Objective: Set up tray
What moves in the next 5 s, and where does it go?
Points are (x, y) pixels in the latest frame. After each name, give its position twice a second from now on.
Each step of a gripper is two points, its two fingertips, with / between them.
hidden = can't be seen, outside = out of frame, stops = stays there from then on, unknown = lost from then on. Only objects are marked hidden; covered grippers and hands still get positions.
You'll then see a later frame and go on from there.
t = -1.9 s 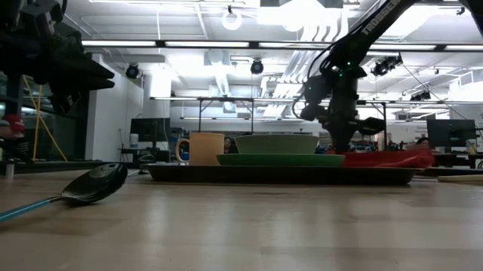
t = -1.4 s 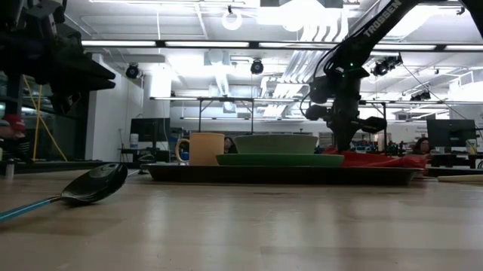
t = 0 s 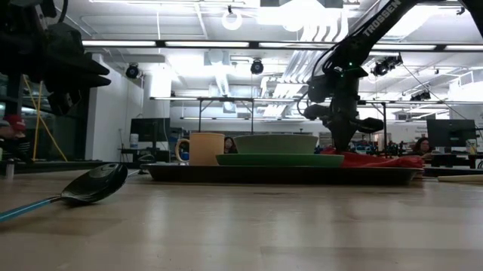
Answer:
robot's left gripper: (110, 82)/(108, 72) (110, 82)/(108, 72) (110, 82)/(108, 72) (110, 83)/(108, 72) (109, 83)/(107, 73) (106, 85)/(104, 74) (103, 85)/(101, 73) (100, 84)/(97, 71) stops
robot's right gripper: (338, 154)/(338, 154) (334, 154)/(339, 155) (336, 153)/(346, 155) (362, 139)/(371, 141) (370, 138)/(376, 138) (376, 126)/(382, 126) (389, 135)/(395, 134) (393, 159)/(399, 158) (387, 160)/(393, 158) (389, 174)/(394, 171) (386, 175)/(390, 173)

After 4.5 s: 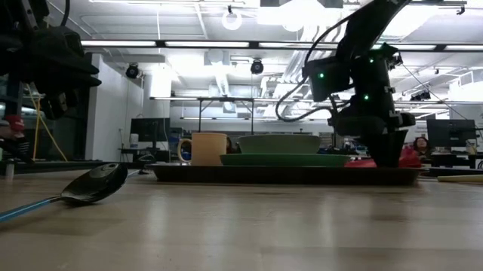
robot's left gripper: (100, 83)/(97, 71) (100, 83)/(97, 71) (100, 83)/(97, 71) (100, 83)/(97, 71) (100, 83)/(97, 71) (100, 83)/(97, 71) (100, 83)/(97, 71) (98, 83)/(95, 71) (98, 83)/(95, 71) (98, 84)/(94, 72) (93, 98)/(90, 86)
robot's right gripper: (389, 174)/(394, 171) (386, 175)/(390, 173) (381, 175)/(381, 175) (373, 175)/(373, 175) (351, 173)/(351, 173) (347, 172)/(347, 172) (348, 170)/(353, 172) (354, 153)/(360, 155) (402, 124)/(408, 125) (432, 121)/(438, 121) (420, 122)/(426, 122)

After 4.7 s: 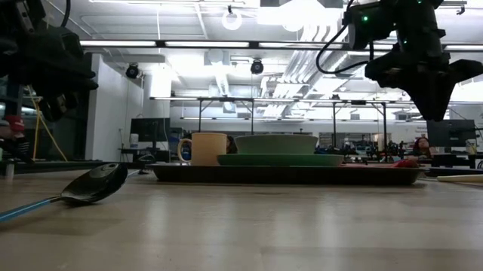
robot's left gripper: (97, 87)/(93, 75) (95, 103)/(93, 92) (106, 114)/(108, 105) (106, 114)/(108, 106) (112, 107)/(113, 98) (115, 101)/(117, 92) (117, 97)/(119, 87) (117, 96)/(119, 87) (117, 96)/(119, 87) (119, 98)/(122, 90) (131, 109)/(135, 103)
robot's right gripper: (432, 121)/(437, 121) (416, 123)/(422, 123) (409, 125)/(413, 125) (403, 103)/(406, 103) (406, 83)/(409, 84) (412, 70)/(415, 71) (413, 60)/(415, 62) (410, 53)/(412, 55) (398, 67)/(400, 69) (377, 86)/(378, 88) (372, 90)/(373, 93)

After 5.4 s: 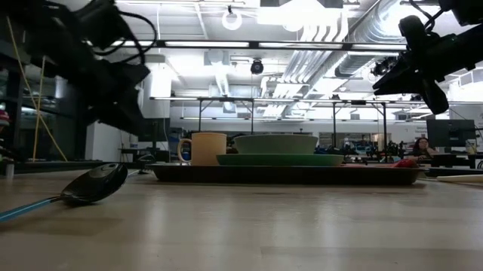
robot's left gripper: (144, 135)/(149, 131) (140, 146)/(147, 144) (131, 157)/(139, 155) (131, 156)/(139, 155) (137, 156)/(145, 153) (142, 154)/(150, 151) (137, 155)/(145, 153) (135, 156)/(153, 151) (135, 156)/(156, 150) (129, 165)/(151, 162) (134, 173)/(155, 173)

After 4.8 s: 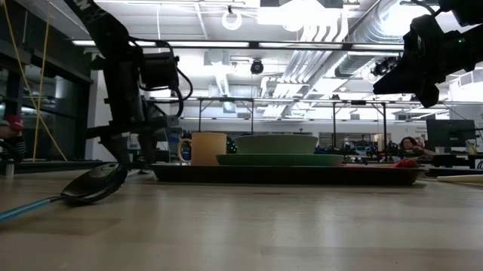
metal fork: (130, 174) (130, 174) (130, 174) (129, 174) (125, 173) (118, 169) (111, 166) (114, 151) (125, 128) (173, 81) (219, 71)
robot's left gripper: (130, 170)/(153, 168) (133, 173)/(155, 175) (121, 174)/(145, 177) (123, 180)/(141, 181) (131, 180)/(132, 180) (132, 180)/(132, 180) (129, 173)/(129, 173) (126, 157)/(126, 157) (139, 131)/(139, 131) (182, 83)/(182, 83) (225, 71)/(225, 71)
robot's right gripper: (373, 89)/(373, 91) (373, 89)/(373, 91) (374, 91)/(374, 93) (374, 91)/(374, 93) (374, 91)/(374, 93) (374, 91)/(374, 93) (375, 90)/(376, 93) (376, 90)/(376, 92) (371, 86)/(371, 89) (352, 88)/(353, 91) (337, 75)/(337, 78)

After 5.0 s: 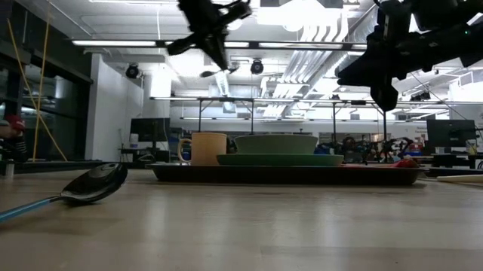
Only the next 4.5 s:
metal fork: (219, 71) (245, 69) (271, 67) (280, 70) (278, 72) (279, 72) (282, 72) (285, 74) (285, 78) (286, 86)
robot's left gripper: (225, 71)/(225, 71) (268, 65)/(268, 65) (283, 66)/(283, 66) (283, 69)/(283, 69) (280, 71)/(281, 70) (281, 70)/(281, 70) (283, 69)/(283, 69) (283, 69)/(283, 68) (282, 71)/(284, 70) (276, 74)/(283, 71)
robot's right gripper: (337, 75)/(337, 78) (332, 67)/(332, 71) (319, 69)/(320, 78) (294, 58)/(295, 71) (281, 58)/(283, 75) (280, 63)/(281, 77) (280, 64)/(281, 70) (280, 65)/(280, 65) (280, 67)/(280, 67) (282, 74)/(282, 74)

